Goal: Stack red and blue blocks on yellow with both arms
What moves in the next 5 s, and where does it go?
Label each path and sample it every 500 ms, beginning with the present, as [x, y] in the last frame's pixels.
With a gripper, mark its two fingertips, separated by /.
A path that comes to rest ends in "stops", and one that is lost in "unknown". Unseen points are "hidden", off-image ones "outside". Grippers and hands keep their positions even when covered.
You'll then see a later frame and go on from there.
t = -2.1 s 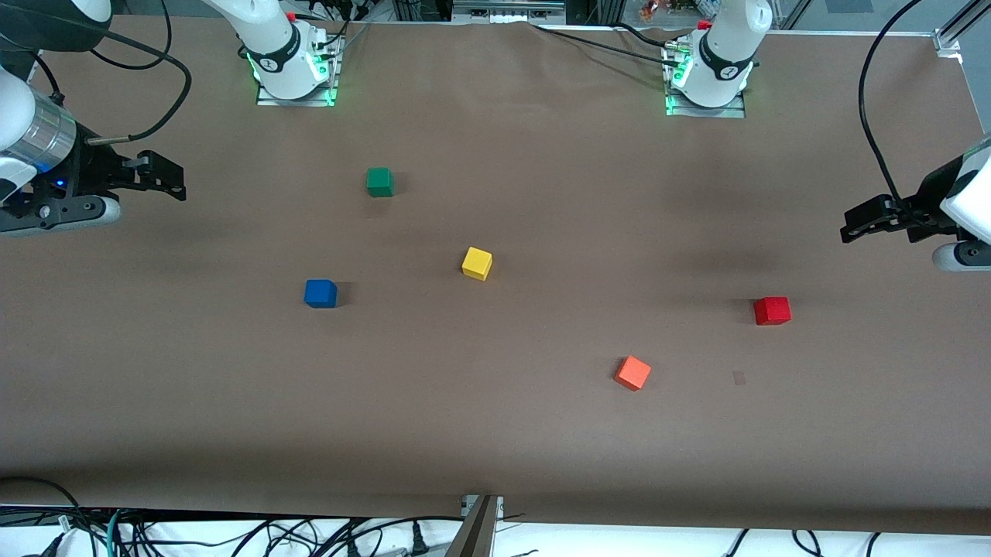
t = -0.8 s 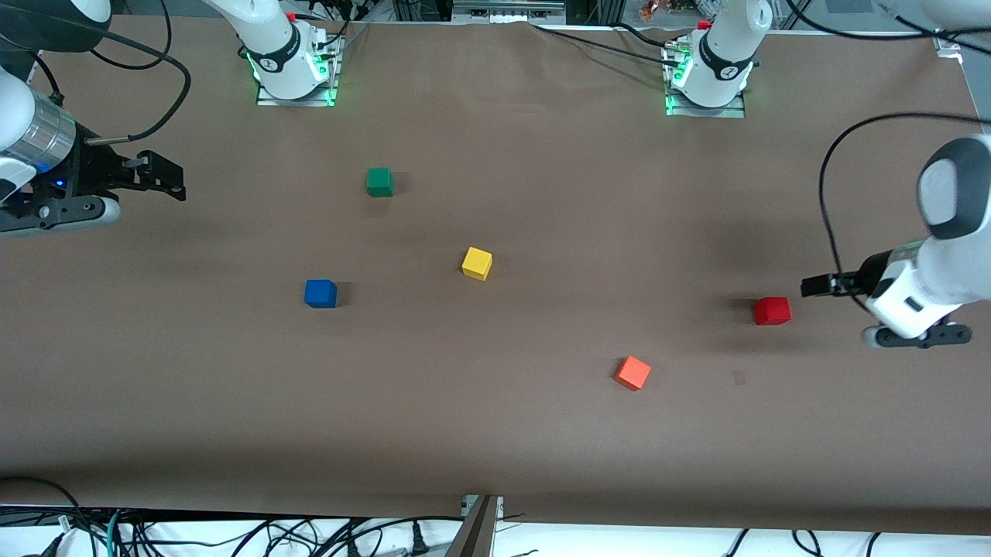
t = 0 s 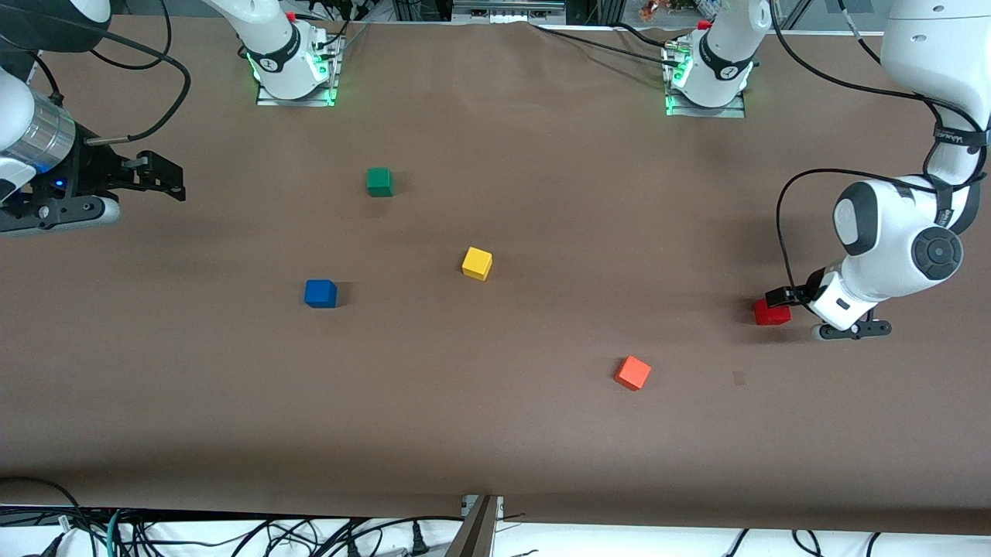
red block: [773, 311] [773, 311] [766, 317] [718, 313] [610, 296] [519, 273] [487, 252] [481, 254] stops
robot's left gripper: [769, 305]/[810, 301] [755, 309]/[794, 306] [760, 310]/[783, 309] [727, 322]/[752, 322] [599, 296]/[626, 299] [506, 258]/[532, 268] [476, 250]/[498, 261] [469, 247]/[491, 259] stops
robot's right gripper: [120, 204]/[181, 196] [120, 204]/[181, 196] [120, 204]/[181, 196] [120, 204]/[181, 196] [120, 204]/[181, 196] [120, 204]/[181, 196] [120, 204]/[181, 196] [121, 204]/[182, 196] [125, 212]/[186, 204] [137, 231]/[196, 223] [171, 253]/[225, 245]

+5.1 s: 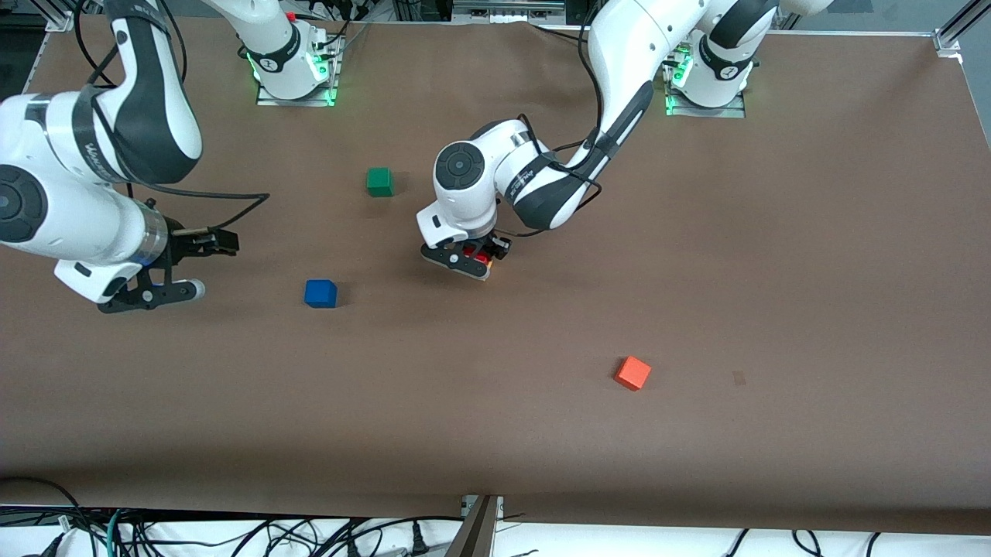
blue block: [320, 292] [320, 292] [320, 292] [320, 292] [320, 294] [356, 280] [424, 247] [467, 228] [471, 238] [473, 249] [473, 252]
robot's left gripper: [466, 247]/[488, 255] [464, 247]/[487, 256] [462, 246]/[503, 258] [558, 319]/[608, 325] [681, 366]/[734, 359] [793, 347]/[849, 335] [829, 266]/[887, 253] [828, 234]/[885, 220] stops
robot's right gripper: [179, 261]/[232, 252] [232, 295]/[279, 293] [275, 297]/[317, 295] [292, 291]/[331, 290] [304, 289]/[327, 288] [335, 277]/[360, 278] [425, 228]/[449, 235] [460, 213]/[483, 221] [463, 224]/[486, 233] [464, 236]/[487, 245] [464, 238]/[487, 247]

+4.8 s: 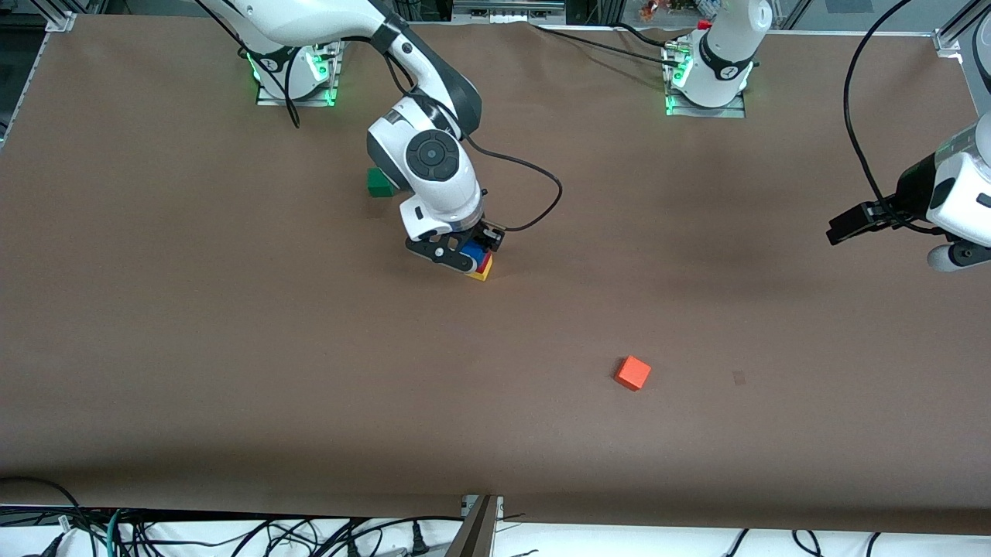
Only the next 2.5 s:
robot's right gripper: [463, 239]/[486, 247] [466, 238]/[489, 247] [449, 241]/[490, 259] [403, 247]/[447, 265] [285, 231]/[337, 241] [191, 189]/[248, 187]

